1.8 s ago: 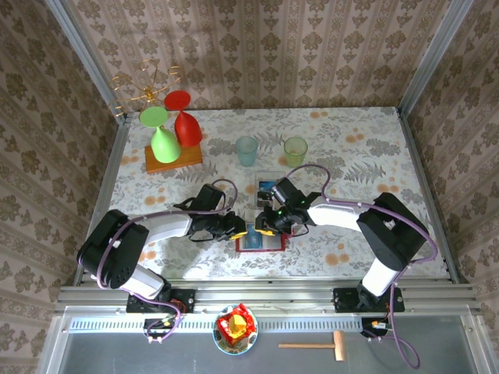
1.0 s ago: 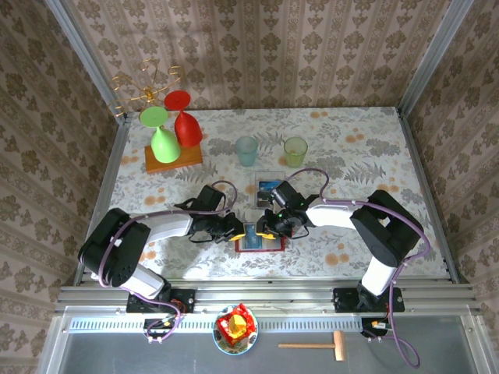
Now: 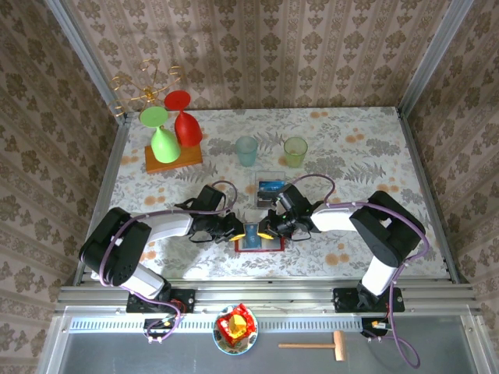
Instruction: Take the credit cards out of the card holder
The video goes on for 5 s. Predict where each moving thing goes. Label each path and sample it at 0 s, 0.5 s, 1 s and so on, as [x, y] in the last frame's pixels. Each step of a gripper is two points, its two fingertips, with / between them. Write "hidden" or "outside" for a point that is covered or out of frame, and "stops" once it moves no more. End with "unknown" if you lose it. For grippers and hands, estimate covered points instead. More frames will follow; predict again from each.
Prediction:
blue credit card: [253, 236] [259, 235] [265, 235] [267, 235] [268, 233] [267, 233] [267, 232] [269, 227] [268, 206] [268, 194] [269, 186]
robot's left gripper: [242, 235]/[244, 234] [242, 235]/[244, 234] [242, 235]/[244, 233] [242, 235]/[244, 233] [242, 235]/[244, 233] [242, 235]/[244, 233] [241, 232]/[243, 231] [239, 215]/[242, 214] [226, 202]/[228, 200] [215, 200]/[217, 198] [210, 200]/[213, 198]
robot's right gripper: [258, 233]/[260, 234] [265, 230]/[266, 230] [272, 229]/[272, 229] [273, 229]/[274, 229] [275, 228]/[275, 228] [266, 231]/[268, 232] [268, 232]/[269, 232] [272, 229]/[273, 229] [273, 206]/[273, 206] [271, 194]/[271, 194] [274, 183]/[274, 183]

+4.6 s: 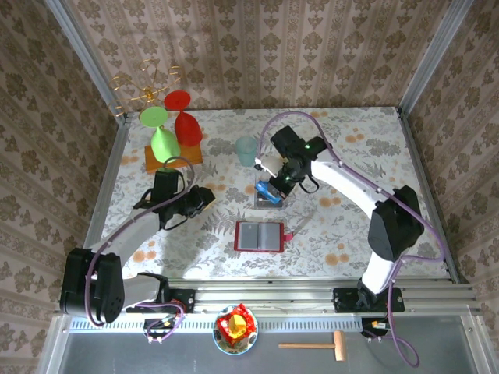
blue credit card: [268, 192] [270, 184] [271, 185] [271, 182] [271, 181] [273, 184] [274, 187] [274, 188] hidden hidden hidden
robot's left gripper: [213, 200]/[215, 197] [210, 200]/[212, 198] [209, 200]/[212, 197] [209, 199]/[212, 196] [209, 198]/[211, 195] [209, 198]/[211, 195] [209, 197]/[211, 194] [219, 202]/[221, 200] [228, 210]/[231, 208] [235, 215]/[237, 213] [237, 233]/[238, 232]
robot's right gripper: [272, 192]/[272, 192] [273, 181]/[273, 181] [274, 182]/[274, 182] [274, 178]/[274, 178] [275, 176]/[275, 176] [276, 185]/[276, 185] [277, 187]/[278, 184] [280, 181]/[282, 177] [262, 205]/[263, 203] [259, 219]/[260, 219] [255, 227]/[259, 228]

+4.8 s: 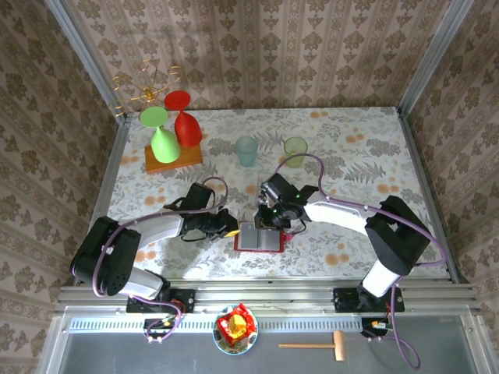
robot's left gripper: [238, 230]/[239, 229] [236, 237]/[237, 237] [236, 239]/[236, 238] [236, 239]/[236, 239] [236, 239]/[237, 239] [236, 233]/[241, 231] [242, 234]/[247, 231] [244, 235]/[248, 232] stops
robot's right gripper: [257, 226]/[261, 227] [252, 231]/[257, 232] [251, 234]/[256, 235] [253, 235]/[258, 236] stops

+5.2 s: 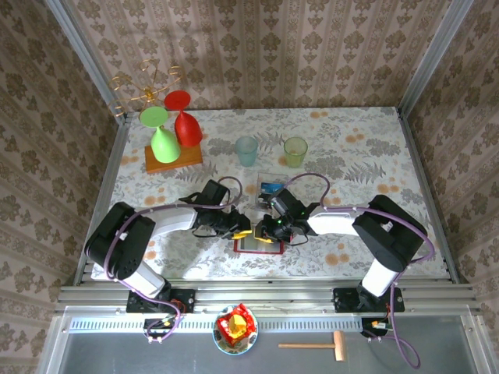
robot's left gripper: [246, 233]/[251, 231] [242, 235]/[249, 232] [246, 236]/[252, 233] [249, 233]/[255, 230] [267, 230]/[275, 226] [273, 234]/[282, 230] [257, 224]/[265, 220] [240, 234]/[247, 230] stops
robot's right gripper: [256, 237]/[260, 238] [259, 237]/[262, 238] [260, 237]/[261, 238] [262, 236]/[267, 238] [284, 221]/[289, 224] [287, 223]/[292, 226] [272, 231]/[278, 233] [257, 233]/[262, 235] [255, 235]/[259, 237] [255, 236]/[259, 238] [259, 236]/[264, 238]

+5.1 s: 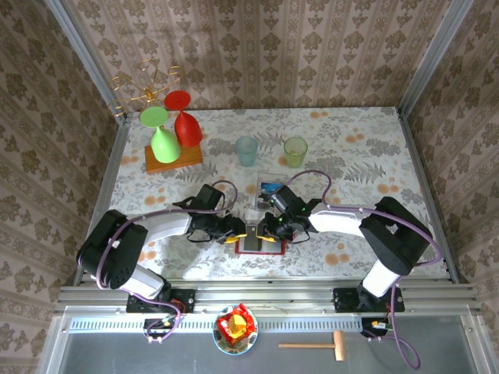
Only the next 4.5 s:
black credit card: [253, 238] [253, 238] [253, 238] [253, 238] [253, 238] [253, 238] [253, 238] [253, 238] [260, 238] [266, 236]
robot's right gripper: [259, 235]/[264, 237] [258, 234]/[263, 236] [254, 236]/[259, 238] [257, 236]/[262, 238] [258, 236]/[262, 237] [259, 237]/[263, 238] [258, 237]/[261, 238] [261, 236]/[261, 236] [267, 236]/[267, 236] [272, 232]/[272, 232]

